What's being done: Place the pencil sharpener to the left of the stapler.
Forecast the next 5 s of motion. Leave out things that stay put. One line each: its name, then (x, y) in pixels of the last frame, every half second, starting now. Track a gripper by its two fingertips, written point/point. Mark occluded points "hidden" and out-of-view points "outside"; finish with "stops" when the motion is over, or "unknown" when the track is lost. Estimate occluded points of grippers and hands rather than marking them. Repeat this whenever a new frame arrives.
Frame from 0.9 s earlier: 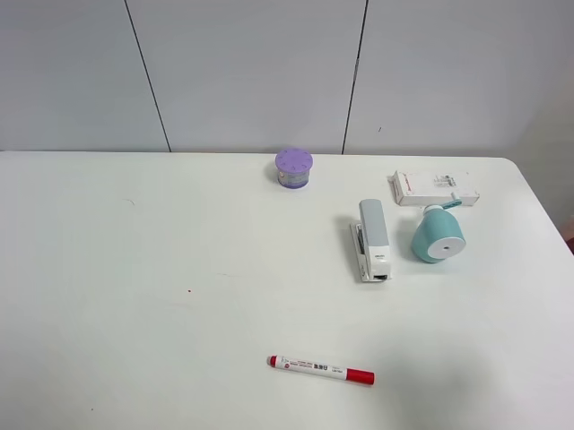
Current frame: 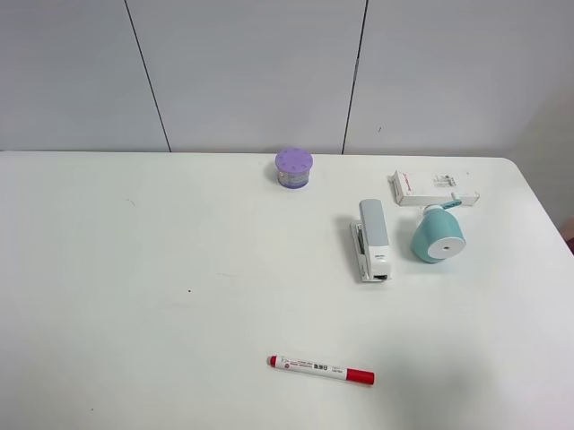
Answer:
teal pencil sharpener: (439, 234) (439, 234) (439, 234) (439, 234) (439, 234) (439, 234) (439, 234) (447, 219) (462, 193) (461, 178) (396, 206)
black robot gripper: outside outside outside outside (452, 225)/(523, 226) (438, 226)/(504, 226) (417, 234)/(478, 233) (419, 226)/(476, 222) (435, 203)/(490, 194) (436, 191)/(487, 177) (375, 221)/(418, 204)

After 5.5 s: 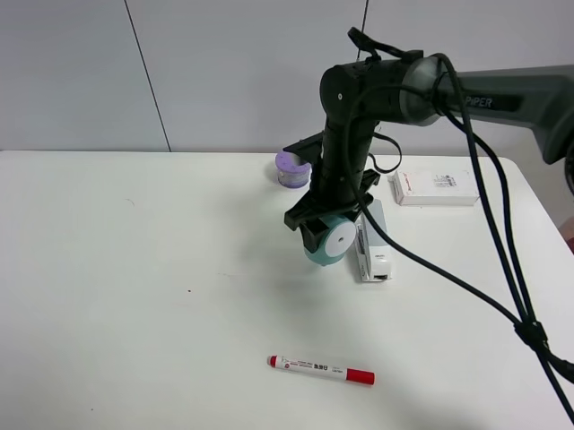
teal pencil sharpener: (329, 235) (323, 243) stops
black robot gripper: (311, 252)/(347, 232) (306, 260)/(340, 240) (304, 261)/(338, 241) (302, 260)/(337, 239) (294, 256)/(341, 228) (309, 201)/(369, 176) outside outside outside outside outside

